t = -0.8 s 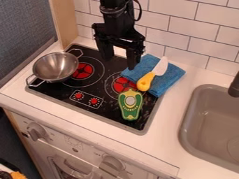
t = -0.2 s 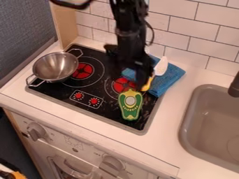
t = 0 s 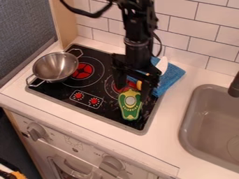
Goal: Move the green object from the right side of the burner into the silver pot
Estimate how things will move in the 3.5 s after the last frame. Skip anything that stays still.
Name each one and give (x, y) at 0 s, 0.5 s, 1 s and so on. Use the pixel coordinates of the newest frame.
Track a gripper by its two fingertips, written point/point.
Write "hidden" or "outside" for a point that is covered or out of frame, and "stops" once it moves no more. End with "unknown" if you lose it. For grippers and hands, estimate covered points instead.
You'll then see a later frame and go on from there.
green toy avocado half: (130, 104) (130, 104) (131, 103) (125, 99) (119, 87) (91, 59) (59, 48) (53, 50)
black robot gripper: (119, 88)/(144, 100) (111, 92)/(135, 105) (111, 94)/(134, 107) (110, 96)/(128, 105) (108, 84)/(123, 90) (79, 58)/(94, 62) (46, 48)/(63, 52) (38, 50)/(58, 53)

